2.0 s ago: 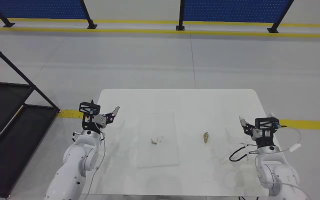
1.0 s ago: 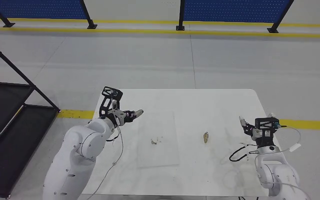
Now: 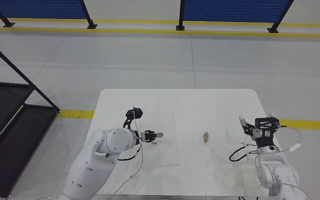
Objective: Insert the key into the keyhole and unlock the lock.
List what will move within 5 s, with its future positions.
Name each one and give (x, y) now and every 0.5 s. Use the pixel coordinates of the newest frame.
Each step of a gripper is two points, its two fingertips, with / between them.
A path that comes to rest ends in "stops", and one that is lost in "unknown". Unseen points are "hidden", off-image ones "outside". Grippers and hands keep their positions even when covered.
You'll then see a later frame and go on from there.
small silver key: (154, 142) (154, 142) (154, 142) (154, 142) (150, 139) (146, 135) (142, 131) (141, 132) stops
robot's left gripper: (139, 137)/(163, 134) (142, 141)/(164, 137) (151, 141)/(158, 140) (153, 141)/(156, 141) (154, 139)/(154, 139) (154, 131)/(155, 131) (139, 131)/(139, 131) stops
robot's right gripper: (238, 117)/(272, 115) (238, 117)/(272, 115) (238, 117)/(272, 115) (238, 117)/(272, 115) (238, 117)/(272, 115) (238, 117)/(272, 115) (238, 117)/(272, 115) (238, 117)/(272, 115) (209, 122)/(238, 113) (197, 130)/(223, 120) (194, 137)/(220, 128)

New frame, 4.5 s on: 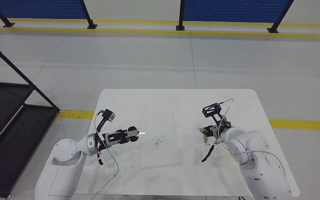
brass padlock: (206, 137) (206, 137) (206, 137) (206, 137) (206, 137) (206, 137) (206, 137) (206, 135) (201, 132) (195, 137) (189, 143)
robot's right gripper: (197, 130)/(223, 120) (194, 137)/(220, 128) (193, 137)/(219, 129) (194, 140)/(219, 130) (192, 145)/(216, 136) (195, 141)/(212, 136) (199, 140)/(210, 137) (205, 136)/(206, 136) (197, 131)/(197, 131) (192, 134)/(192, 134) (184, 144)/(184, 144)

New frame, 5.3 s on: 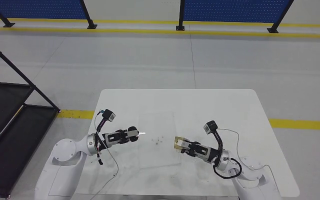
small silver key: (140, 133) (140, 133) (140, 133) (145, 134) (153, 138) (162, 141) (164, 141) (166, 140) (165, 140) (164, 140) (159, 140)
robot's left gripper: (139, 132)/(139, 132) (139, 132)/(139, 132) (139, 132)/(139, 132) (142, 131)/(142, 131) (156, 137)/(156, 137) (161, 140)/(161, 140) (163, 138)/(163, 138) (164, 138)/(164, 138) (165, 138)/(165, 138) (162, 137)/(162, 137) (159, 139)/(159, 139)

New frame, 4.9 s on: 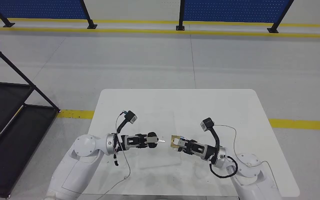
small silver key: (159, 141) (158, 137) (157, 132) (157, 128) (155, 135) (157, 139) (160, 143) (160, 144) (160, 146) stops
robot's left gripper: (159, 139)/(159, 139) (154, 134)/(154, 135) (156, 131)/(156, 131) (159, 125)/(159, 126) (155, 135)/(155, 135) (156, 135)/(156, 135) (159, 144)/(159, 144) (159, 147)/(159, 147) (159, 149)/(159, 149) stops

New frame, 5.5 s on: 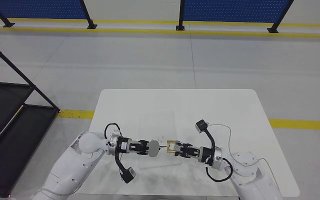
small silver key: (161, 147) (161, 148) (161, 150) (161, 151) (159, 155) (159, 160) (160, 159) stops
brass padlock: (174, 147) (173, 148) (173, 149) (173, 150) (173, 154) (173, 157) (172, 157) (172, 158) (171, 159) stops
robot's left gripper: (160, 149)/(160, 149) (161, 150)/(161, 150) (162, 150)/(162, 150) (161, 155)/(161, 155) (158, 160)/(158, 160) (158, 164)/(158, 164) (158, 164)/(158, 164) (158, 163)/(158, 163) stops
robot's right gripper: (169, 147)/(169, 147) (169, 148)/(169, 148) (169, 148)/(169, 148) (169, 152)/(169, 152) (170, 158)/(170, 158) (169, 159)/(169, 159) (169, 161)/(169, 161) (168, 161)/(168, 161) (168, 162)/(168, 162) stops

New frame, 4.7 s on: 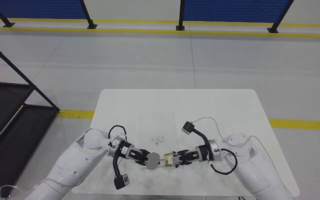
small silver key: (162, 160) (162, 159) (163, 159) (164, 155) (166, 147) stops
brass padlock: (170, 159) (169, 160) (170, 159) (171, 154) (174, 148) stops
robot's left gripper: (160, 164)/(160, 164) (161, 163)/(161, 163) (163, 162)/(163, 162) (159, 159)/(161, 157) (152, 138)/(156, 151) (150, 124)/(155, 150) (156, 119)/(155, 156) (157, 121)/(155, 156) (160, 129)/(157, 148) (159, 144)/(153, 156) (161, 145)/(155, 152)
robot's right gripper: (167, 163)/(167, 163) (165, 163)/(166, 163) (165, 162)/(165, 162) (166, 157)/(166, 157) (168, 150)/(168, 150) stops

